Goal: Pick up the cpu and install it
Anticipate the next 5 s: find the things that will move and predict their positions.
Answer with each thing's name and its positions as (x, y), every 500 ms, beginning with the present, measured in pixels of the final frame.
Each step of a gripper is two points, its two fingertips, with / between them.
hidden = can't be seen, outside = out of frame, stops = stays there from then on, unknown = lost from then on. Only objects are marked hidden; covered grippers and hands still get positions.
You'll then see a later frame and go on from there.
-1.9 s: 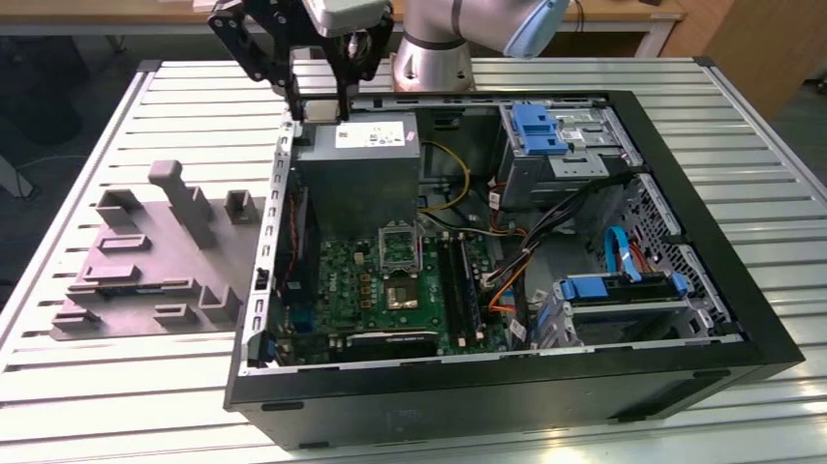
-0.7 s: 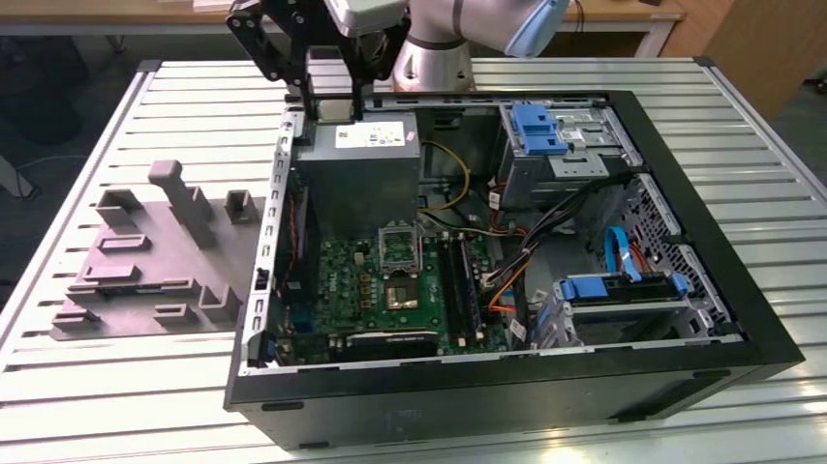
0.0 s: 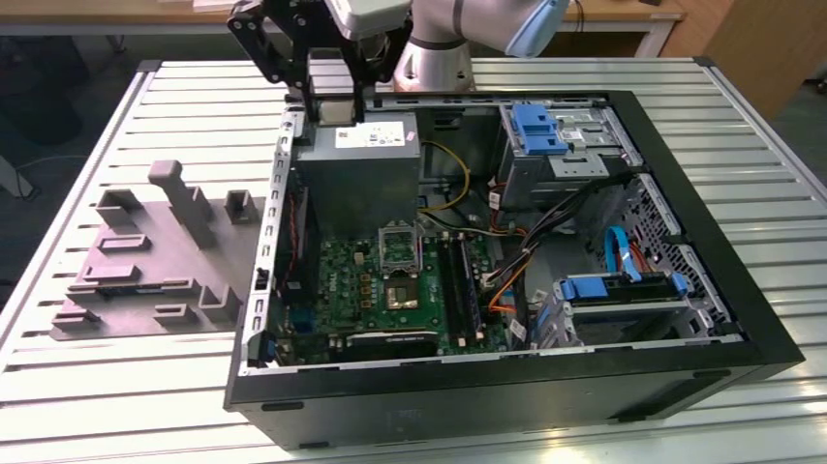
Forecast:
silver square CPU: (336, 111) (339, 111) (345, 111) (353, 112) (357, 112) (362, 112) (367, 112) (371, 112) (379, 112) (387, 112) (394, 112)
gripper: (359, 120)/(318, 121) (359, 121)/(319, 122) (367, 120)/(326, 121) (374, 120)/(334, 121) (381, 120)/(341, 121) (388, 119)/(347, 120) (394, 119)/(354, 120) (395, 119)/(354, 120) (395, 119)/(355, 120) (396, 119)/(356, 120) (425, 118)/(386, 119)

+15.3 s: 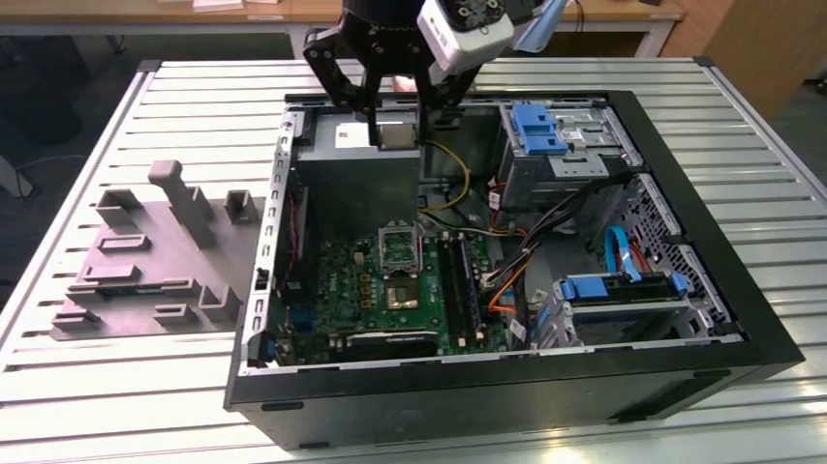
silver square CPU: (397, 135) (397, 141) (397, 146) (397, 150) (397, 150) (397, 151) (398, 155) (400, 161) (401, 169) (401, 178) (401, 183)
gripper: (420, 142)/(379, 143) (420, 147)/(380, 149) (420, 154)/(380, 156) (420, 155)/(380, 157) (420, 156)/(380, 158) (420, 157)/(380, 158) (421, 161)/(381, 163) (422, 168)/(382, 170) (423, 175)/(384, 177) (423, 182)/(385, 184) (423, 189)/(385, 191)

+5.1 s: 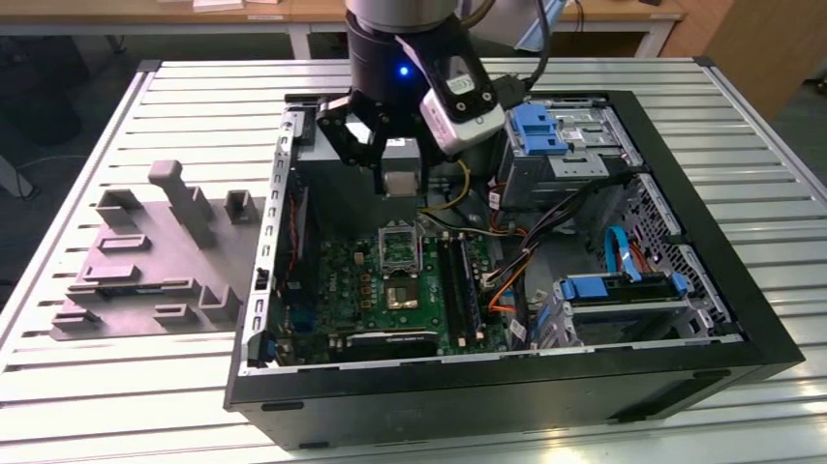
silver square CPU: (401, 184) (401, 188) (401, 191) (401, 191) (401, 192) (401, 196) (401, 199) (401, 201) (401, 203) (401, 204) (401, 210)
gripper: (423, 190)/(385, 192) (423, 196)/(386, 198) (422, 197)/(386, 199) (422, 197)/(386, 199) (422, 199)/(386, 200) (422, 203)/(386, 205) (422, 206)/(386, 208) (422, 207)/(386, 209) (422, 207)/(386, 209) (422, 209)/(386, 211) (422, 217)/(387, 219)

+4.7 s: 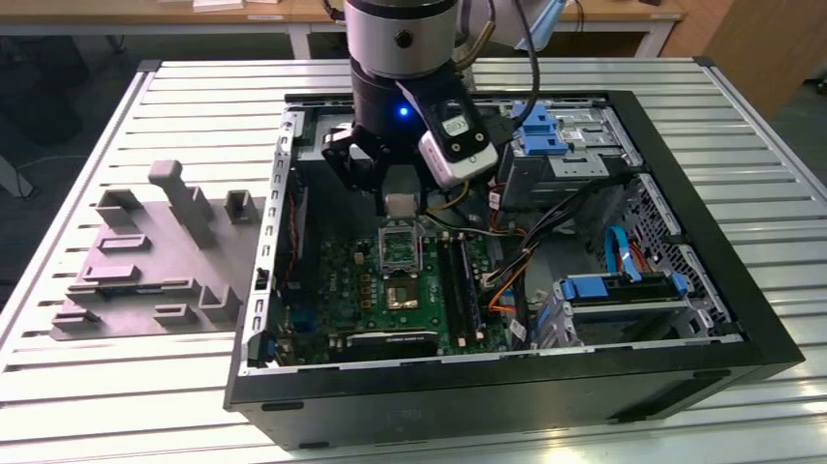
silver square CPU: (401, 205) (401, 213) (401, 221) (402, 228) (403, 234) (403, 237) (403, 239) (403, 241) (403, 244) (403, 250) (404, 257)
gripper: (422, 211)/(387, 213) (422, 220)/(387, 221) (422, 227)/(388, 229) (424, 234)/(389, 236) (424, 239)/(390, 241) (425, 245)/(391, 247) (425, 245)/(391, 247) (425, 247)/(392, 249) (425, 250)/(392, 252) (425, 255)/(392, 257) (426, 262)/(392, 264)

